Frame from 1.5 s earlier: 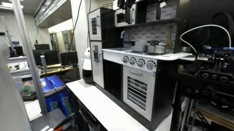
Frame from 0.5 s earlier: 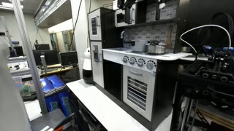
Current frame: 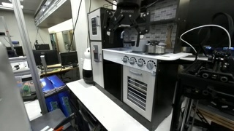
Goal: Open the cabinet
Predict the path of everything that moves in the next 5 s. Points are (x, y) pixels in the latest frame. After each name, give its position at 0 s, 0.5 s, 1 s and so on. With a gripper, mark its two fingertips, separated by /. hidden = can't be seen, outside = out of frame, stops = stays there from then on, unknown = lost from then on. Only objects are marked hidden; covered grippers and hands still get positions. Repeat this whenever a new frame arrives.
gripper: (138, 46)/(113, 43) (125, 67)/(103, 66) (128, 70)/(110, 74) (129, 75)/(114, 80) (130, 74)/(115, 80) (132, 72)/(118, 79) (131, 72)/(120, 80) (134, 72)/(124, 80) (135, 71)/(127, 79) (134, 71)/(127, 79) (132, 71)/(126, 80)

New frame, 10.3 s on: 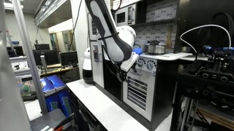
gripper: (134, 73)/(127, 83) (132, 75)/(126, 84) (132, 75)/(126, 85) (130, 75)/(124, 85) (127, 69)/(122, 79) (126, 62)/(121, 72) (126, 69)/(120, 79) (124, 70)/(119, 79) (120, 66)/(115, 75) (122, 62)/(118, 71) (122, 63)/(118, 70)

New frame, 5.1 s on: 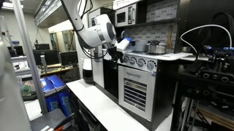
gray toy oven door with slatted window: (136, 92) (136, 92) (136, 92) (136, 92) (136, 92) (135, 93) (134, 93) (132, 95) (131, 97) (130, 100) (129, 101)
gripper: (122, 63)/(118, 70) (122, 64)/(118, 70) (122, 64)/(118, 70) (122, 64)/(117, 71) (122, 66)/(116, 73) (122, 66)/(116, 73) (119, 68)/(111, 74) (114, 70)/(106, 76) (112, 73)/(101, 79) (113, 77)/(100, 81) (116, 79)/(101, 83)

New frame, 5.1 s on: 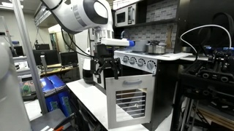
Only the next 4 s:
gray toy oven door with slatted window: (129, 101) (129, 101) (129, 101) (129, 101) (130, 103) (135, 108) (133, 107) stops
gripper: (116, 79)/(101, 83) (120, 65)/(104, 70) (123, 60)/(109, 65) (123, 73)/(109, 78) (127, 79)/(112, 83) (131, 79)/(113, 83) (128, 71)/(112, 76) (123, 63)/(110, 69) (119, 57)/(107, 61)

